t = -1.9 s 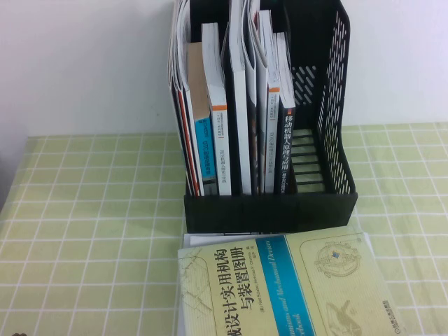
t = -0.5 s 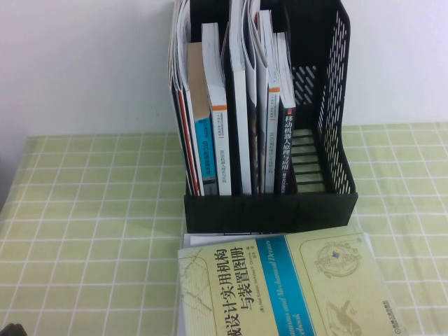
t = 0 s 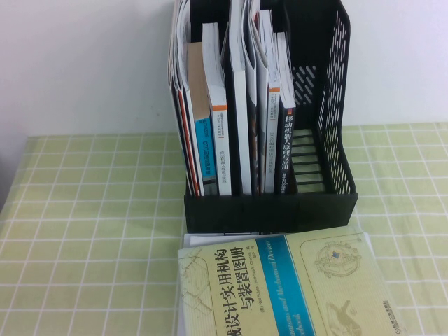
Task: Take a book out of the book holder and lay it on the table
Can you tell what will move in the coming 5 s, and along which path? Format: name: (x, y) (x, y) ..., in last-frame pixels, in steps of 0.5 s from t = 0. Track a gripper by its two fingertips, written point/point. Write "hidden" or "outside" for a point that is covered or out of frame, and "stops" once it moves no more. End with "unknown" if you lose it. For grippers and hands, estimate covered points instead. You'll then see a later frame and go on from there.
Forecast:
dark-covered robotics book: (285, 118) (285, 118) (285, 118) (285, 118) (285, 118) (285, 118) (285, 118) (286, 118) (298, 118) (297, 109) (313, 62)
robot's left gripper: outside outside outside (54, 176)/(54, 176) (131, 53)/(131, 53) (227, 49)/(227, 49) (242, 39)/(243, 39) (242, 61)/(242, 61) (242, 61)/(242, 61) (243, 62)/(243, 62) (239, 58)/(239, 58)
robot's right gripper: outside outside outside outside outside (400, 151)/(402, 150) (316, 157)/(328, 152) (277, 128)/(303, 120) (297, 122)/(322, 112) (284, 125)/(294, 121) (305, 10)/(316, 5)

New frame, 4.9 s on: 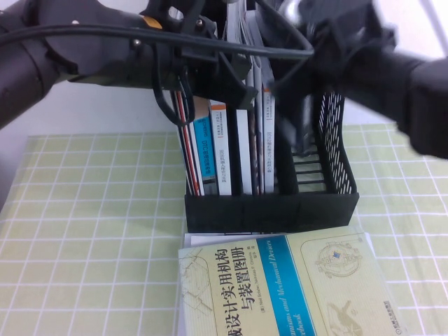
dark-covered robotics book: (294, 74) (389, 14) (353, 112) (318, 210) (294, 287) (273, 300) (282, 295) (290, 290) stops
robot's left gripper: (241, 63)/(241, 63) outside outside outside (1, 60)/(1, 60) (1, 60)/(1, 60) (12, 70)/(12, 70) (15, 73)/(15, 73) (50, 119)/(50, 119) (116, 253)/(116, 253) (109, 247)/(109, 247)
robot's right gripper: (288, 47)/(298, 42) outside (285, 17)/outside (299, 205)/(300, 189) (243, 270)/(242, 256) outside (257, 334)/(256, 322) outside (320, 319)/(319, 312) (442, 327)/(442, 326) outside

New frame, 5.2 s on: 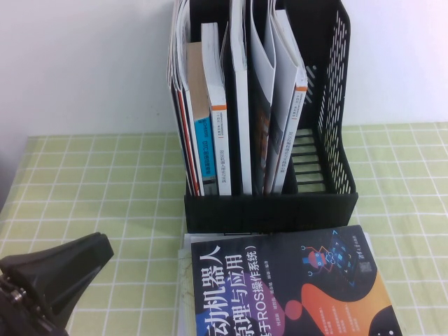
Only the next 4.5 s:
robot's left gripper: (109, 247)/(109, 247) (109, 248)/(109, 248) (36, 294)/(36, 294) outside stops

